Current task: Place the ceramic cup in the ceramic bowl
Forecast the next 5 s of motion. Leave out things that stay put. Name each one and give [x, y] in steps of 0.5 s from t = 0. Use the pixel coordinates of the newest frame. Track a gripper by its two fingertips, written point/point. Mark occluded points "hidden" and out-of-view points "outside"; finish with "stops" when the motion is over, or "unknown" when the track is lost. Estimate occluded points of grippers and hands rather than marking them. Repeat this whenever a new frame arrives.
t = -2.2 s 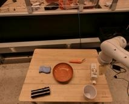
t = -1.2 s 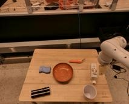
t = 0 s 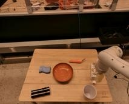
white ceramic cup: [90, 92] [90, 92] [91, 92] [91, 91] [91, 91] [92, 91] [92, 91] [92, 91] [93, 90] stops
robot's right gripper: [97, 82]/[93, 67] [95, 86]/[89, 70] [94, 89]/[87, 74] [93, 91]/[87, 75] [93, 92]/[86, 77] [93, 92]/[86, 77] stops

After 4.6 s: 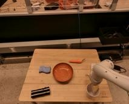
white ceramic cup: [93, 90] [93, 90] [94, 90] [94, 90] [94, 90] [94, 90] [95, 89] [95, 89] [96, 87] [96, 84] [93, 79]
robot's right gripper: [92, 92]/[86, 78] [92, 92]/[86, 78] [92, 92]/[86, 78] [92, 91]/[86, 78] [92, 91]/[86, 78] [90, 89]/[87, 82] [89, 87]/[88, 85] [89, 87]/[88, 85] [90, 85]/[89, 83] [91, 83]/[90, 81] [89, 79]/[88, 77]

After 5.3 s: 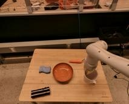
white ceramic cup: [91, 76] [83, 74] [75, 71] [71, 70] [69, 70] [68, 69] stops
robot's right gripper: [86, 75]/[85, 73] [77, 73]/[76, 72] [70, 71]/[69, 70] [67, 70]/[66, 69] [66, 70]/[65, 69] [65, 70]/[64, 69] [65, 70]/[64, 69] stops

